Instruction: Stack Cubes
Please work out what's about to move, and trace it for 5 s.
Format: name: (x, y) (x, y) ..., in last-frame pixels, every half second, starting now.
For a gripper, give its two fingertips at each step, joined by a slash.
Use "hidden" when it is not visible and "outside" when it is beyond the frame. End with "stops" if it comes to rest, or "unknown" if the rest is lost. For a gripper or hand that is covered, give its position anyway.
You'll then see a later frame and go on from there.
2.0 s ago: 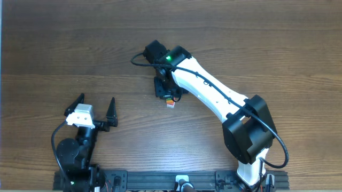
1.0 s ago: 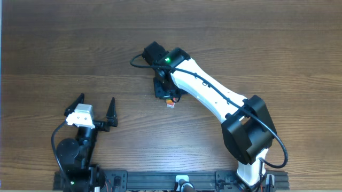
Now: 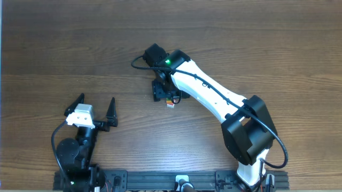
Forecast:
blue cube: hidden hidden (170, 73) (170, 73) (170, 73) (171, 73) (171, 69) (171, 74) (171, 89) (170, 92) (170, 93)
right gripper: (158, 98)/(183, 96) (156, 86)/(185, 83) (157, 71)/(185, 67) (158, 74)/(184, 71) (164, 73)/(178, 72) (167, 73)/(175, 72) (167, 68)/(175, 68) (166, 74)/(175, 74) (166, 89)/(175, 89) (166, 92)/(175, 92) (166, 93)/(175, 93)

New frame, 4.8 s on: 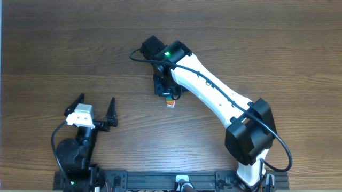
right gripper: (166, 93)/(175, 93) (166, 94)/(175, 93) (166, 94)/(175, 93) (160, 87)/(182, 85) (165, 72)/(196, 71) (212, 62)/(238, 68) (250, 64)/(273, 75) (252, 75)/(280, 84) (255, 86)/(287, 93) (245, 89)/(278, 93) (242, 94)/(274, 97)

